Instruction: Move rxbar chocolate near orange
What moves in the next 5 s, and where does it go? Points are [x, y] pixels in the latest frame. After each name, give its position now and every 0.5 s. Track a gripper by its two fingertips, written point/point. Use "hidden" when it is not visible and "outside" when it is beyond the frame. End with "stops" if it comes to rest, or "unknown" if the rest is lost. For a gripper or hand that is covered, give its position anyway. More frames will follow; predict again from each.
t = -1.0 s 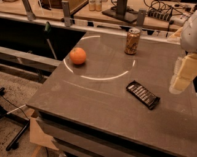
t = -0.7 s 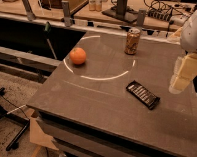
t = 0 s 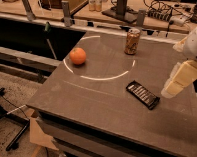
robot gripper with yellow fingers: [165, 95]/[175, 47] [156, 95]/[175, 53] [149, 93]/[173, 52] [145, 96]/[174, 64] [142, 103]/[170, 73] [140, 108]/[166, 78] [140, 109]/[164, 77] [139, 110]/[162, 78] [140, 113]/[162, 79] [140, 108]/[155, 84] [142, 102]/[149, 91]

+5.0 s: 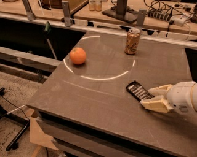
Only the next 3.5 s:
black rxbar chocolate bar: [143, 95] [133, 86] [117, 80] [102, 76] [90, 74] [85, 72] [83, 75] [83, 75]
robot gripper with yellow fingers: [142, 102]/[149, 91] [135, 90]/[138, 84] [120, 79]/[122, 76] [105, 75]/[106, 72] [92, 72]/[94, 69] [87, 70]/[89, 66] [81, 72]/[88, 62] [90, 78]/[108, 51]

